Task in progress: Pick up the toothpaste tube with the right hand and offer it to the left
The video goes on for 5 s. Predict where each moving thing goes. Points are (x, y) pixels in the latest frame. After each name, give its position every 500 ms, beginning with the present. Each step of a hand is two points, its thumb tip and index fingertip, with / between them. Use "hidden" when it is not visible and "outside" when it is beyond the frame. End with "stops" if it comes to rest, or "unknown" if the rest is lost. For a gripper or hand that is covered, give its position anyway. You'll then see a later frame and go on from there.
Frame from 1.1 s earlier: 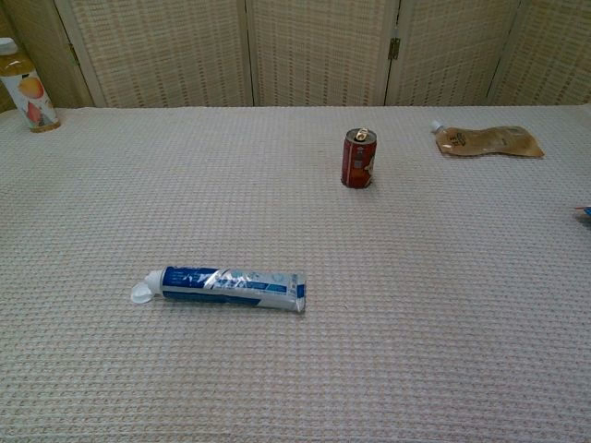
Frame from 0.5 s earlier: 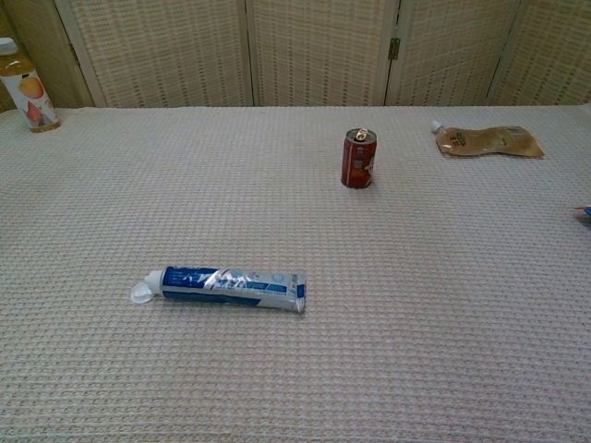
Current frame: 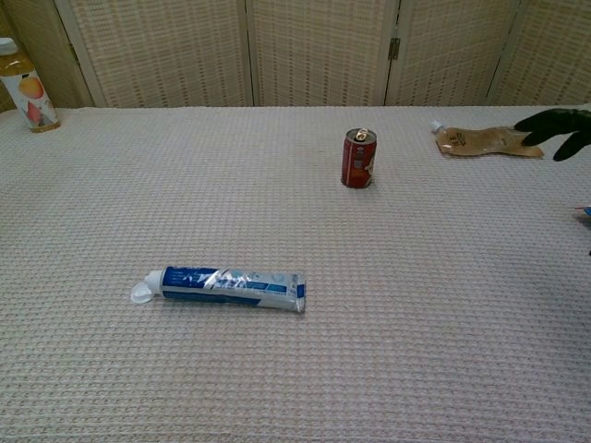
blue and white toothpaste tube: (224, 288) (224, 288) (224, 288) (219, 279) (216, 281) (218, 279) (228, 245) (236, 198) (220, 194) (211, 210) (204, 214)
right robot hand: (589, 253)/(515, 127) (353, 286)/(285, 186) (251, 307)/(207, 242) (227, 299)/(197, 248) (219, 304)/(196, 262) (216, 295)/(201, 263) (222, 259)/(213, 224) (230, 210)/(229, 170) (215, 208)/(217, 164) (206, 226)/(207, 178) (200, 231)/(202, 181)
left robot hand: outside outside outside outside outside outside outside outside (70, 160)/(112, 6) (105, 162)/(148, 11) (102, 149)/(154, 11)

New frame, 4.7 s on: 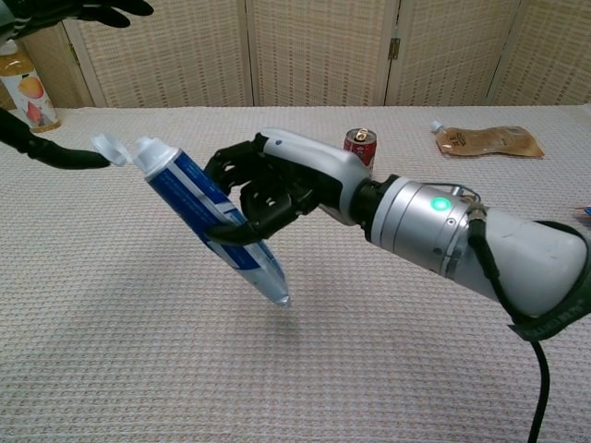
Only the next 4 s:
blue and white toothpaste tube: (211, 217) (199, 211) (179, 205) (141, 201) (128, 201) (129, 201) (151, 211) (272, 242) (303, 283)
right robot hand: (206, 234)/(207, 184) (196, 229)/(198, 180) (176, 224)/(181, 175) (136, 224)/(146, 174) (120, 221)/(132, 173) (119, 219)/(130, 170) (143, 233)/(151, 184) (269, 256)/(258, 218) (304, 232)/(262, 197)
left robot hand: (110, 162)/(153, 11) (97, 140)/(154, 11) (70, 103)/(161, 8) (82, 46)/(192, 24) (128, 54)/(211, 49) (149, 86)/(216, 60) (145, 79)/(208, 55) (76, 55)/(140, 43) (56, 90)/(102, 67)

